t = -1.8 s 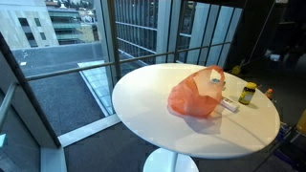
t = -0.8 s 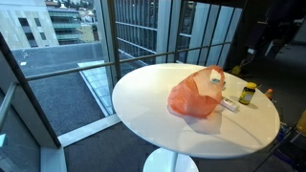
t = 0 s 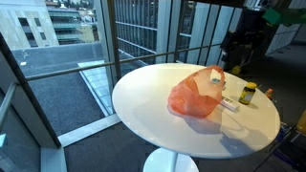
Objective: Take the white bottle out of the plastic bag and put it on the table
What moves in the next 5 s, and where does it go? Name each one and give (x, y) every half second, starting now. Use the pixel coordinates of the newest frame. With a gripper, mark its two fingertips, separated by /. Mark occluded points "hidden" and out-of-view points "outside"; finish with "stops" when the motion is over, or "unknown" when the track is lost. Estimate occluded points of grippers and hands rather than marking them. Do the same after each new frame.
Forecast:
gripper: (243, 60)/(225, 62) (236, 64)/(218, 66) (234, 64)/(217, 67) (227, 67)/(211, 69) (213, 75)/(199, 79) (201, 82)/(188, 85) (201, 89)/(189, 94) (201, 91)/(191, 98) (199, 91)/(190, 98) (197, 95)/(189, 103) (199, 98)/(192, 107)

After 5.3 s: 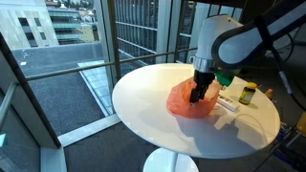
white bottle: hidden hidden hidden hidden hidden (197, 86) (198, 84) (204, 84) (216, 89) (229, 94) (238, 97)
gripper: (202, 99)/(194, 108) (204, 101)/(197, 110) (203, 102)/(197, 111) (203, 104)/(198, 110) (201, 97)/(196, 103) (201, 88)/(195, 93) (203, 83)/(197, 88) (211, 84)/(205, 89) (224, 87)/(218, 93) (237, 94)/(231, 100) (250, 102)/(243, 108)

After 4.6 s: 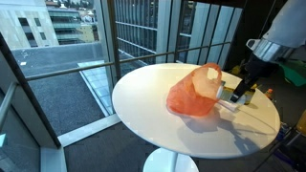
white bottle: (231, 96) (239, 98) (246, 100) (244, 101) (242, 102) (236, 101) (233, 99) (234, 98) stops
gripper: (240, 96)/(233, 101) (252, 103)/(246, 109) (254, 101)/(247, 105) (256, 106)/(248, 109) (251, 105)/(243, 107) (244, 103)/(237, 105) (241, 102)/(233, 103) (242, 101)/(234, 102) (244, 101)/(236, 102) (246, 100)/(238, 101) (244, 103)/(236, 104)

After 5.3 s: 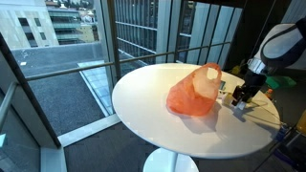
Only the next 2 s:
gripper: (242, 104)/(234, 105) (243, 103)/(233, 104) (247, 96)/(235, 98) (254, 81)/(241, 82) (277, 67)/(263, 68)

